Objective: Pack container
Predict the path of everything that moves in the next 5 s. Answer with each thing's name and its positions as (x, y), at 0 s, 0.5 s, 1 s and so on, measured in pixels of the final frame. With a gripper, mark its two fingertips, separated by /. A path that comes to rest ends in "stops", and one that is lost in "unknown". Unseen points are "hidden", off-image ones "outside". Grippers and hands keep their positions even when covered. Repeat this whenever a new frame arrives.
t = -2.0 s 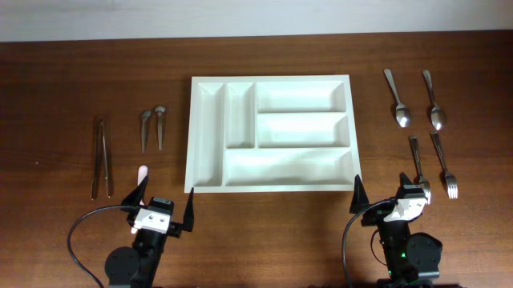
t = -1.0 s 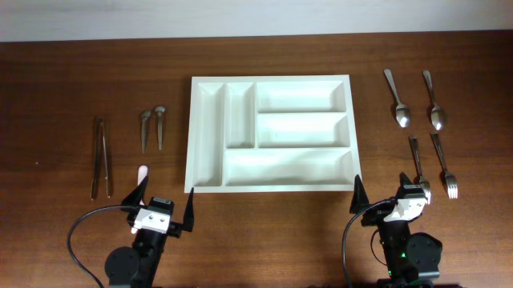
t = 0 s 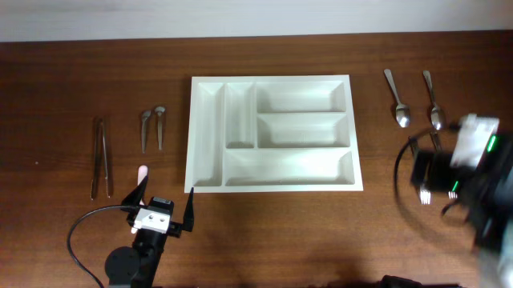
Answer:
robot's right gripper: (418, 152)/(471, 155) (431, 125)/(480, 126) (414, 142)/(454, 140) (406, 150)/(443, 147) (395, 175)/(429, 172) (400, 176)/(434, 174) (400, 177)/(435, 175) (402, 177)/(432, 175) (408, 177)/(426, 175) (417, 177)/(423, 176) (423, 177)/(423, 177)

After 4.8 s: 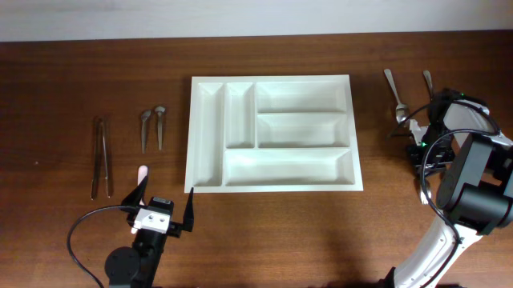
metal fork: (420, 170) (421, 170) (406, 158) (370, 130) (334, 102) (313, 101) (305, 98) (303, 90) (304, 94) (308, 110) (307, 122)
robot's right gripper: (421, 177)/(424, 177) (423, 177)/(423, 177) (413, 164)/(414, 164) (407, 110)/(407, 109) (333, 102)/(333, 101) (305, 112)/(305, 112) (295, 93)/(296, 93) (294, 79)/(294, 80) (300, 101)/(300, 101) (302, 110)/(303, 110) (306, 128)/(306, 129)

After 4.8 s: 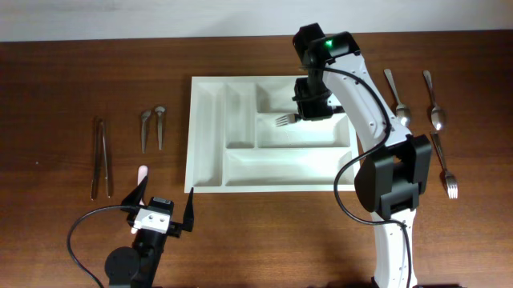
metal fork: (309, 115) (302, 133) stops
robot's right gripper: (306, 118)/(306, 119) (295, 121)/(296, 124) (306, 108)/(314, 121) (367, 84)/(409, 82) (439, 125)/(484, 122) (431, 151)/(469, 145) (424, 163)/(459, 158) (418, 168)/(452, 165) (421, 165)/(456, 162) (427, 163)/(453, 162) (427, 163)/(453, 163)

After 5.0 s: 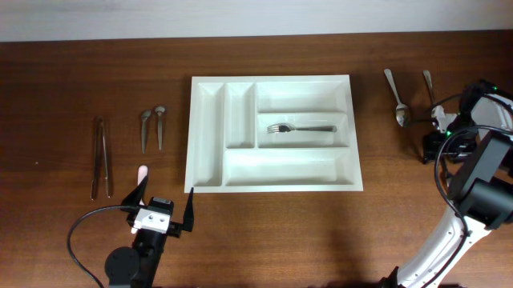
metal fork: (444, 166) (443, 165) (440, 164) (430, 147) (408, 93) (363, 90) (306, 95) (302, 101) (307, 117) (303, 139) (301, 143)
robot's right gripper: (427, 163)/(453, 163) (432, 164)/(444, 164) (438, 163)/(438, 163) (426, 146)/(426, 146) (405, 83)/(405, 83) (358, 90)/(359, 90) (307, 96)/(308, 97) (299, 101)/(299, 102) (305, 120)/(305, 123) (308, 116)/(313, 128) (343, 86)/(382, 83)

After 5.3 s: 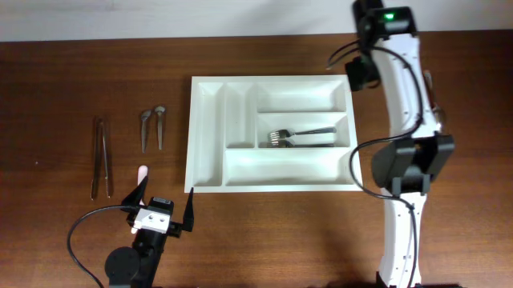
robot's right gripper: (365, 88)/(403, 76) (400, 76)/(438, 66) (384, 86)/(420, 80) (382, 94)/(417, 88) (383, 98)/(417, 94) (382, 104)/(414, 99) (380, 107)/(413, 102) (380, 108)/(412, 102) (383, 107)/(409, 103) (382, 106)/(402, 102) (386, 103)/(401, 101)

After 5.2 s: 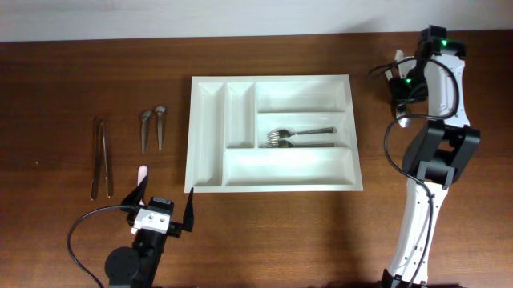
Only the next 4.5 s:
large metal spoon: (398, 100) (400, 101) (399, 93) (397, 83) (390, 74) (344, 76) (315, 79) (306, 86) (305, 100) (303, 107)
robot's right gripper: (396, 103)/(402, 102) (399, 103)/(401, 103) (394, 100)/(395, 100) (401, 81)/(402, 81) (382, 74)/(382, 74) (335, 76)/(335, 76) (305, 82)/(305, 83) (301, 90)/(302, 91) (301, 94)/(301, 97) (292, 63)/(300, 88)

